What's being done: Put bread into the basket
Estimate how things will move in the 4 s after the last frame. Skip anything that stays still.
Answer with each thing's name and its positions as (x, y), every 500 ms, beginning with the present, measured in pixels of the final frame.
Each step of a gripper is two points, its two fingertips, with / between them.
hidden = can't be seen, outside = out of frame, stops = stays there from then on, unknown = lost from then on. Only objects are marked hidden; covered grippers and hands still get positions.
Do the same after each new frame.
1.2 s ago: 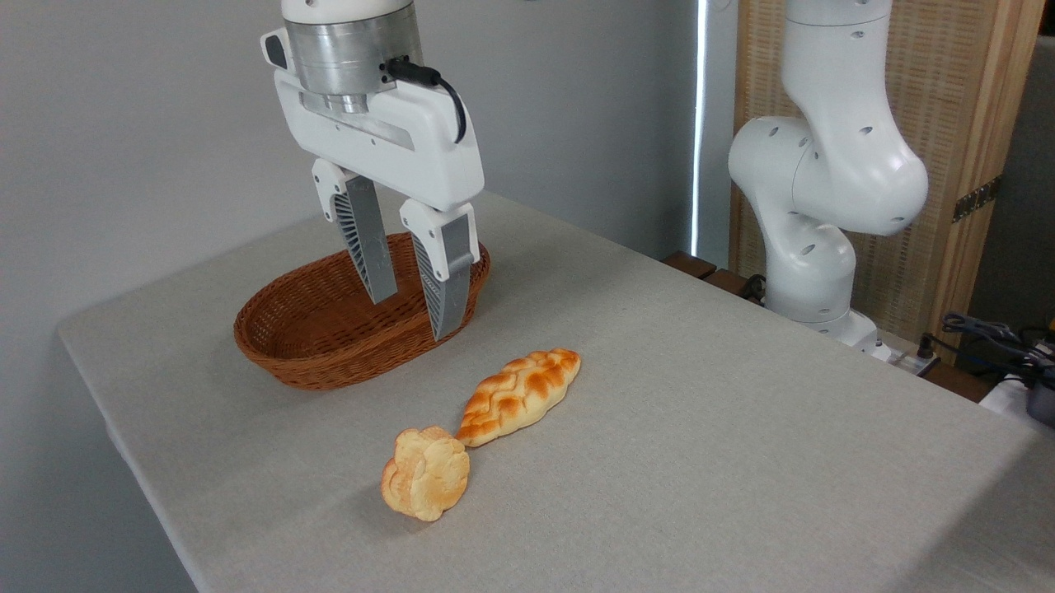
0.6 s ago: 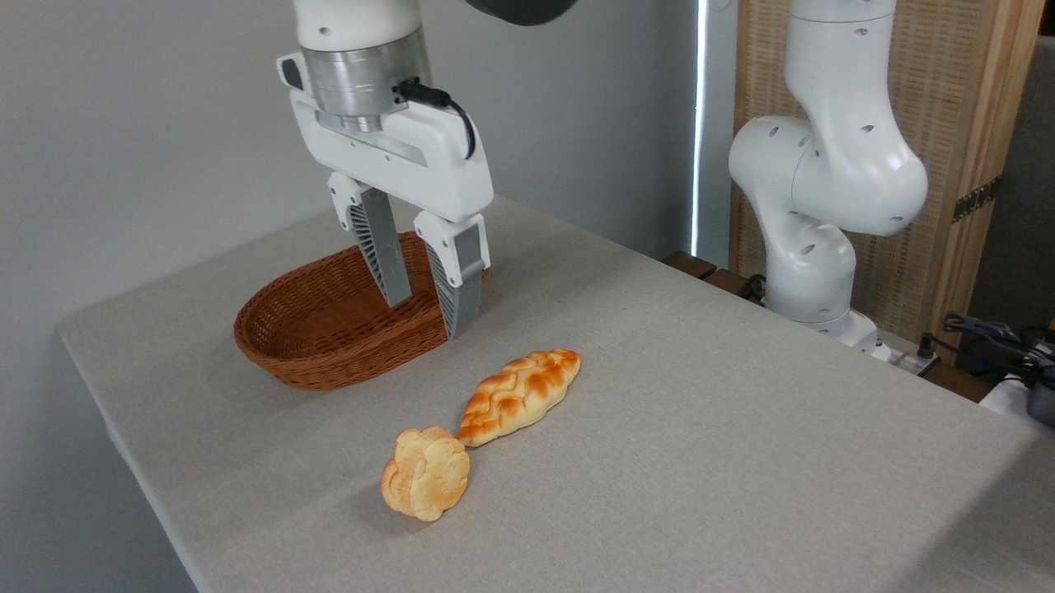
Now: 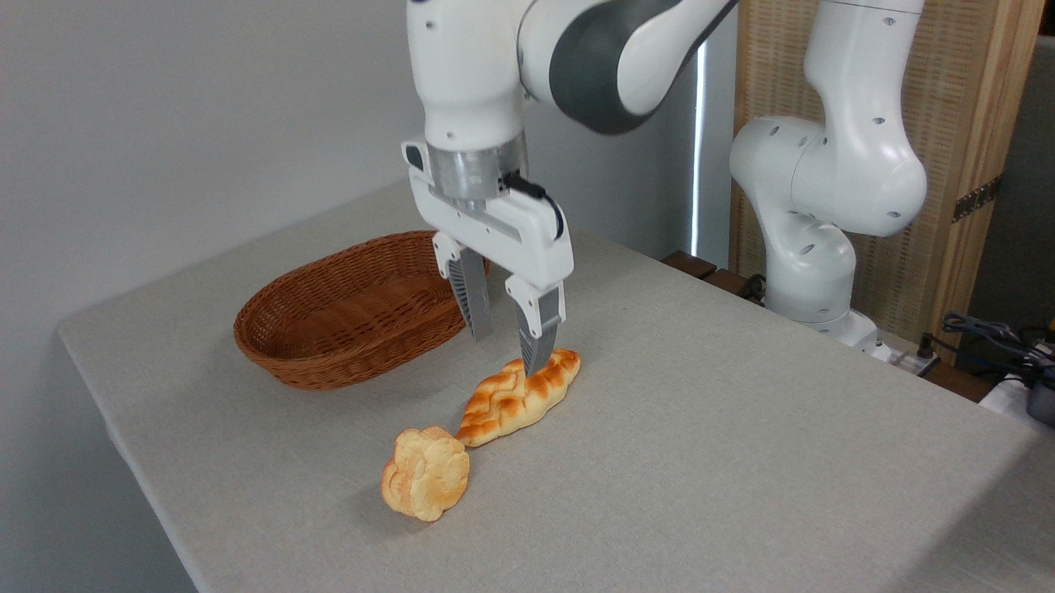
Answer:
braided bread loaf: (519, 395) (519, 395) (518, 395) (511, 384) (442, 337) (356, 286) (353, 296) (367, 326) (373, 326)
robot gripper: (481, 338)/(532, 376) (498, 372)/(542, 412) (500, 377)/(540, 416) (497, 364)/(531, 400) (431, 316)/(462, 350) (345, 265)/(377, 298) (341, 275)/(376, 308) (349, 270)/(387, 302) (391, 242)/(435, 278)

